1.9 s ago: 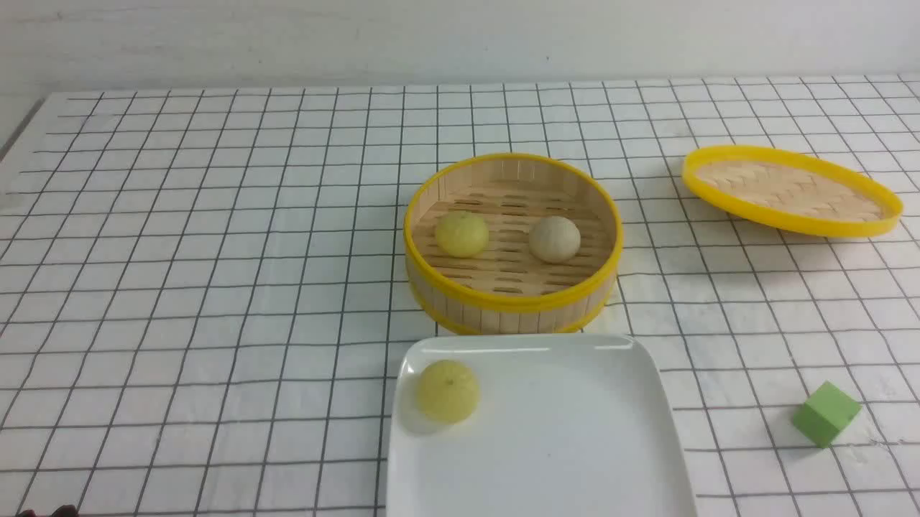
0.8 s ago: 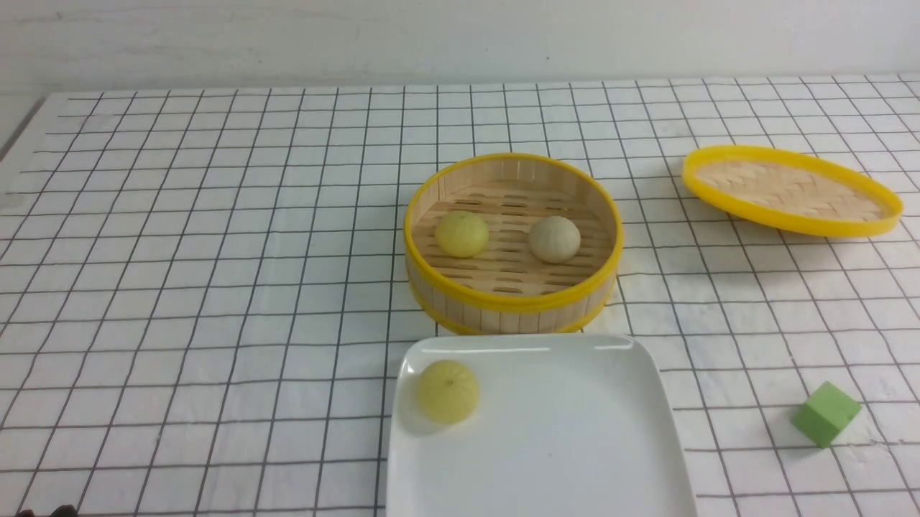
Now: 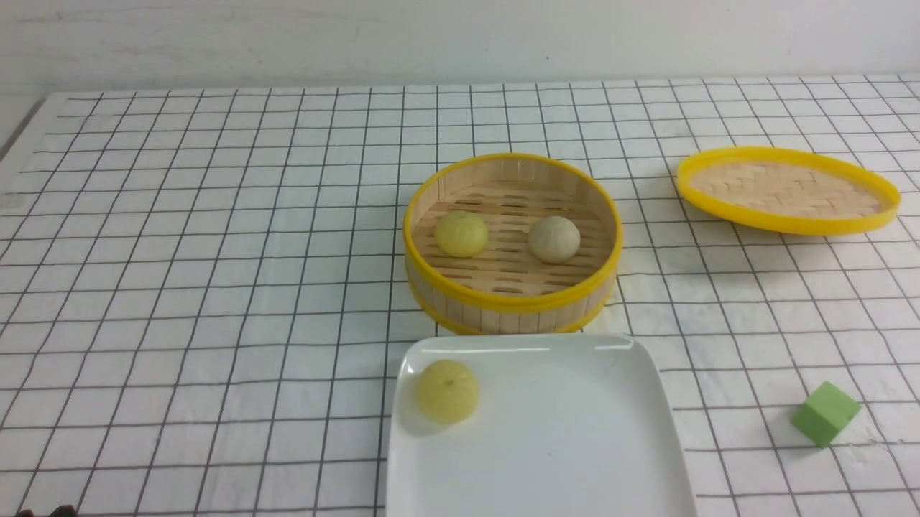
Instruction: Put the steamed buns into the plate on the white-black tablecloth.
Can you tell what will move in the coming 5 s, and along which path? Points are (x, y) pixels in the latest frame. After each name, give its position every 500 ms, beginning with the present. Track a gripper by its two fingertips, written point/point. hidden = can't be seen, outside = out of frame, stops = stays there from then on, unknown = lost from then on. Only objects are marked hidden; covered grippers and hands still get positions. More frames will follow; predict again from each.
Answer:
white steamed bun: (555, 238) (555, 238) (555, 238) (555, 238) (556, 238) (575, 311) (599, 402) (607, 408) stops
robot's left gripper: outside outside/(137, 512) (106, 458)/(107, 456) (203, 493)/(203, 493) (204, 492)/(208, 490) (203, 487)/(209, 484) (200, 481)/(210, 476) (197, 451)/(204, 447) (375, 271)/(377, 271) (453, 220)/(494, 227) (457, 236)/(459, 237)
robot's right gripper: outside outside outside (665, 362)/(675, 362) (546, 229)/(586, 220) (578, 213)/(582, 212) (577, 397)/(611, 381) (777, 418)/(777, 418) (866, 461)/(866, 461) (861, 455)/(862, 454) (860, 455)/(863, 454)

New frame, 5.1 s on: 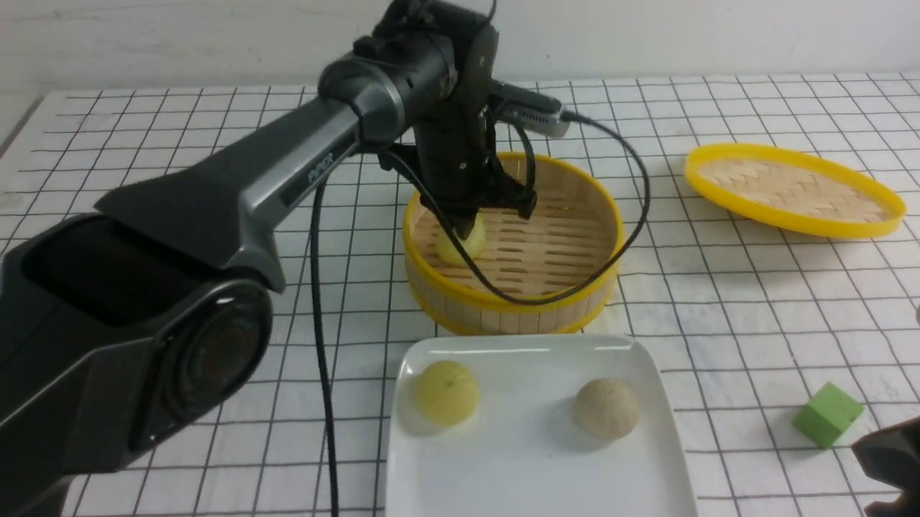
yellow steamed bun: (460, 237) (484, 179) (501, 301) (517, 423) (522, 453) stops
robot's left gripper: (464, 225)/(466, 226) (472, 211)/(475, 212) (497, 399)/(528, 404) (502, 396)/(548, 406) (518, 405)/(525, 407) (518, 407)/(524, 408) (518, 407)/(524, 409) (517, 407)/(525, 409) (502, 351)/(510, 353) (286, 238)/(297, 243) (160, 424)/(160, 424)
robot's right gripper: (860, 455)/(863, 454) (875, 461)/(879, 459) outside outside outside outside outside outside outside outside outside

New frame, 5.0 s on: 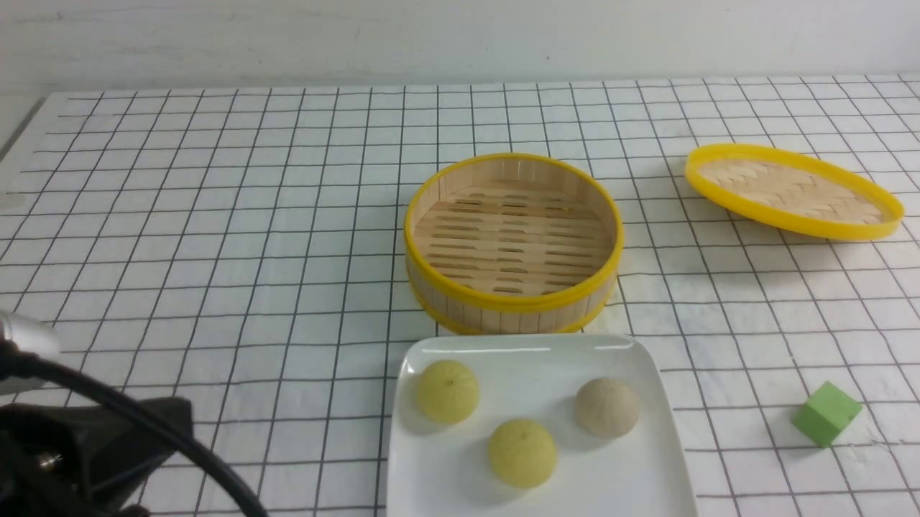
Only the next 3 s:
robot's left gripper: (175, 418)/(175, 418) (253, 362)/(254, 362) (110, 417)/(113, 418) (57, 516)/(62, 516) outside stops

